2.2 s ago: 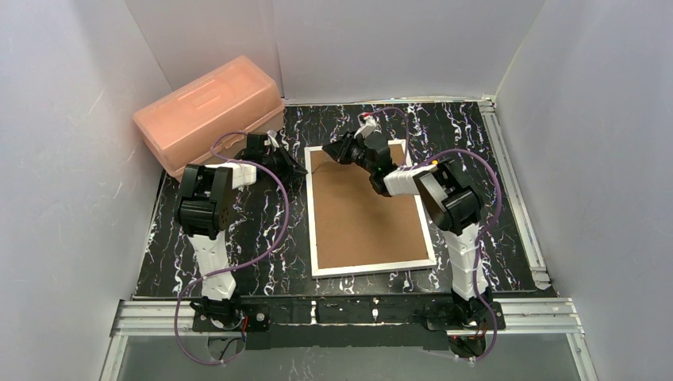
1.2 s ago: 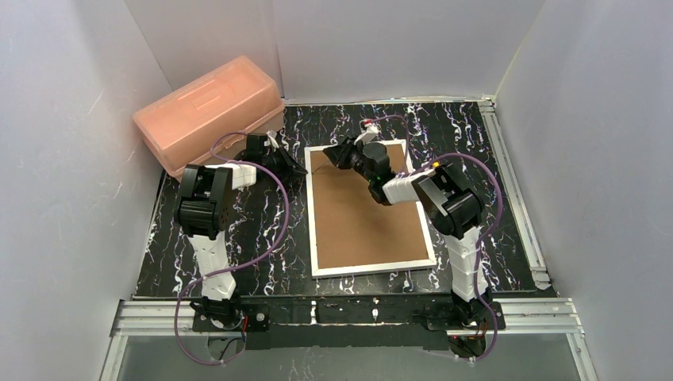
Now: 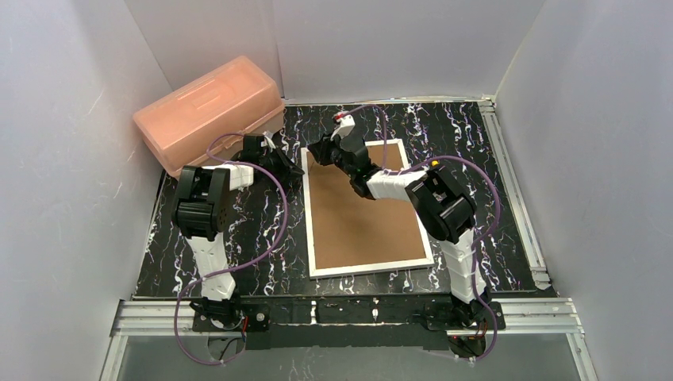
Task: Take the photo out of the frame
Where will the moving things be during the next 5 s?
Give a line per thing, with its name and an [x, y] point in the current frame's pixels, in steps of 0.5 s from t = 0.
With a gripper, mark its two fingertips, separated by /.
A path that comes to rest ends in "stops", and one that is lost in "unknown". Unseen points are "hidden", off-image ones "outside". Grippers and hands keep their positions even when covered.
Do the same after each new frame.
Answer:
thin metal-shaft screwdriver: [317, 156] [314, 156] [311, 158] [337, 171] [351, 183] [346, 189] [344, 190] [345, 198] [346, 221] [348, 230] [349, 232]
robot's left gripper: [305, 173]/[305, 173] [304, 173]/[305, 173] [300, 176]/[300, 176] [285, 187]/[289, 183] [299, 204]/[313, 202] [326, 213]/[337, 219] [332, 215]/[337, 219] [337, 218]/[337, 218] [332, 235]/[332, 235] [337, 243]/[337, 243] [340, 246]/[340, 246]
robot's right gripper: [308, 147]/[311, 146] [305, 146]/[308, 146] [303, 149]/[306, 149] [338, 159]/[341, 159] [347, 171]/[350, 170] [336, 177]/[339, 177] [335, 182]/[337, 182] [337, 191]/[339, 191] [340, 224]/[354, 222] [343, 232]/[351, 231] [345, 233]/[347, 233]

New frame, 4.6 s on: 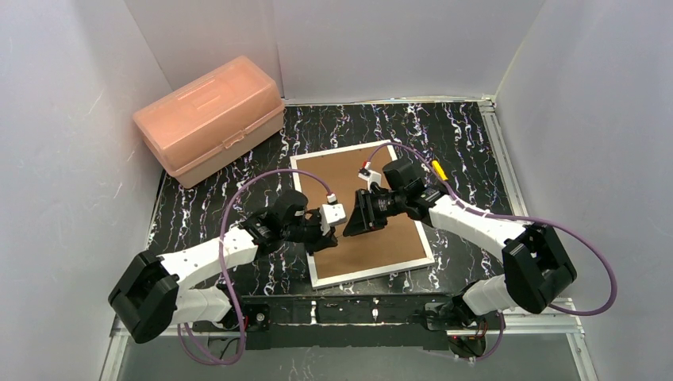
white picture frame with brown backing: [359, 213] [359, 213] [359, 213] [359, 213] [359, 213] [359, 213] [359, 213] [359, 213] [359, 213] [354, 216] [338, 216]
thin metal-shaft screwdriver: [348, 232] [349, 232] [370, 222] [410, 221] hidden [432, 260] [427, 261] [424, 261] [425, 256] [426, 253] hidden
robot's left gripper: [338, 245]/[338, 245] [340, 245]/[340, 245] [332, 223]/[344, 248] [312, 187]/[339, 201] [310, 164]/[337, 169] [312, 155]/[317, 156] [317, 150]/[317, 150] [315, 147]/[315, 147] [313, 150]/[313, 150] [298, 163]/[298, 163] [269, 193]/[269, 193]
robot's right gripper: [343, 232]/[350, 232] [345, 233]/[347, 233] [361, 227]/[363, 227] [403, 218]/[406, 219] [448, 244]/[451, 246] [437, 264]/[440, 265] [425, 261]/[428, 262] [421, 259]/[424, 260] [423, 257]/[427, 258] [426, 249]/[429, 249] [422, 221]/[425, 222]

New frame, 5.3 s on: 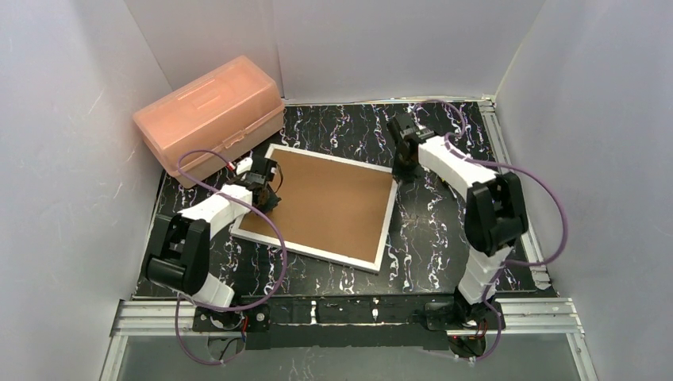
white picture frame with brown backing: [319, 206] [314, 201] [314, 201] [317, 201] [334, 202] [355, 204] stops
thin metal-shaft screwdriver: hidden hidden hidden [405, 173] [392, 182] [367, 197] [341, 209] [326, 217] [321, 220] [315, 220] [313, 219]
robot's left gripper: [272, 207]/[272, 207] [259, 207]/[259, 207] [228, 202]/[228, 202] [235, 207]/[235, 207] [260, 213]/[260, 213] [281, 228]/[281, 228] [276, 229]/[281, 225] [282, 220]/[287, 215] [284, 225]/[288, 222] stops
robot's right gripper: [400, 184]/[403, 184] [398, 165]/[401, 166] [412, 176]/[416, 177] [410, 175]/[413, 176] [390, 177]/[393, 178] [367, 194]/[369, 195] [336, 209]/[338, 209] [323, 215]/[325, 215] [318, 218]/[320, 219] [313, 219]/[315, 219] [311, 218]/[313, 218]

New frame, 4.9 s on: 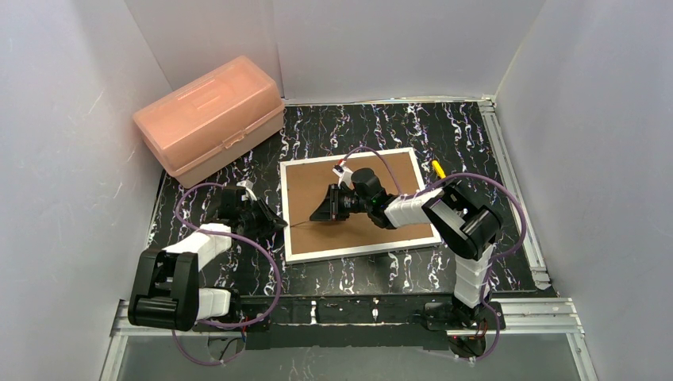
thin metal-shaft screwdriver: [313, 219] [313, 219] [313, 219] [313, 218] [312, 217] [311, 216] [306, 212] [297, 209] [289, 212] [291, 211] [318, 204]
robot's right gripper: [311, 218]/[313, 218] [311, 218]/[313, 218] [311, 218]/[313, 218] [311, 217]/[312, 217] [310, 216]/[311, 216] [309, 215]/[311, 215] [304, 211]/[306, 211] [294, 206]/[296, 205] [286, 208]/[288, 206] [276, 204]/[279, 202] [298, 208]/[301, 206]

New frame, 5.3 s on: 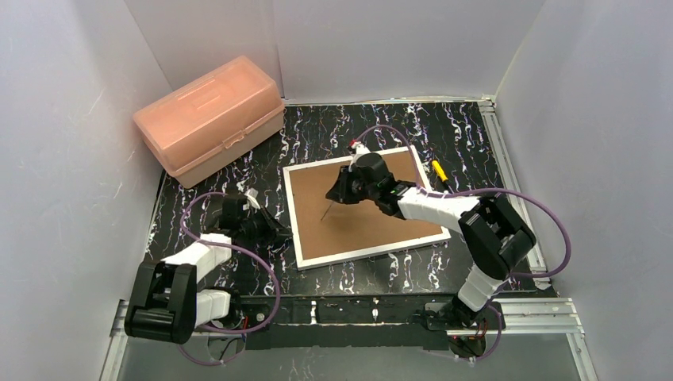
thin metal-shaft screwdriver: [332, 200] [324, 193] [327, 185] [324, 186] [321, 188] [319, 189] [326, 185] [321, 187] [317, 187] stops
robot's left gripper: [293, 233]/[293, 233] [288, 229]/[290, 227] [286, 219]/[289, 216] [285, 210]/[288, 208] [286, 205]/[288, 202] [285, 204]/[288, 202] [283, 204]/[285, 202] [284, 205]/[287, 202] [284, 202]/[287, 199] stops
robot's right gripper: [326, 196]/[329, 195] [320, 185]/[322, 185] [324, 176]/[326, 177] [323, 178]/[325, 179] [320, 178]/[321, 178] [317, 179]/[319, 180] [324, 177]/[326, 177] [318, 177]/[320, 178] stops

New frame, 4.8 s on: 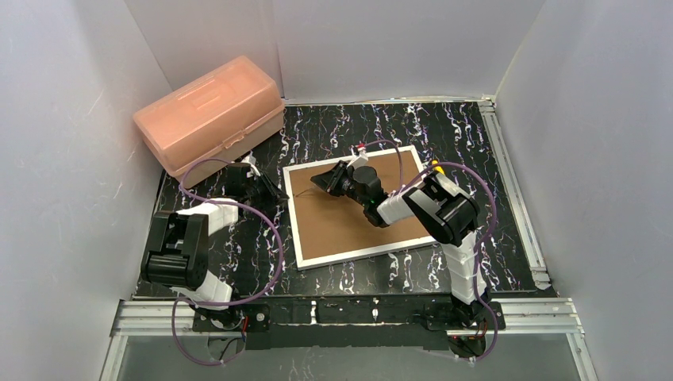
robot's right gripper: [314, 177]/[316, 178] [314, 177]/[316, 177] [313, 177]/[315, 178] [313, 177]/[315, 178] [309, 175]/[312, 176] [304, 173]/[306, 173] [299, 172]/[302, 172] [306, 173]/[308, 173] [299, 170]/[302, 170] [292, 168]/[295, 168] [287, 169]/[291, 169]

